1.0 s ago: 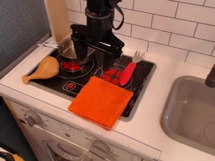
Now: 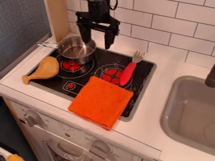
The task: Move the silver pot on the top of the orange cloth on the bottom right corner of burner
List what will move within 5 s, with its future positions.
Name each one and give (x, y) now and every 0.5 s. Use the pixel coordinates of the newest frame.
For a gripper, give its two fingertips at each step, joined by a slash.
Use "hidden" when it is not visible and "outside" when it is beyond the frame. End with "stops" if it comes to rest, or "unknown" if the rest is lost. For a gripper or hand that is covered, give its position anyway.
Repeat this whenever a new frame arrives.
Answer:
silver pot: (75, 50) (75, 50) (74, 50) (72, 50) (71, 51) (86, 37) (105, 52) (104, 69) (103, 85) (102, 96) (107, 99)
black robot gripper: (86, 43)/(107, 49) (79, 50)/(99, 55) (78, 55)/(94, 59) (82, 56)/(93, 59) (86, 57)/(91, 59) (99, 41)/(102, 41) (119, 57)/(123, 57) (117, 77)/(121, 77) (115, 97)/(120, 98) (111, 99)/(120, 103) (98, 69)/(117, 79)

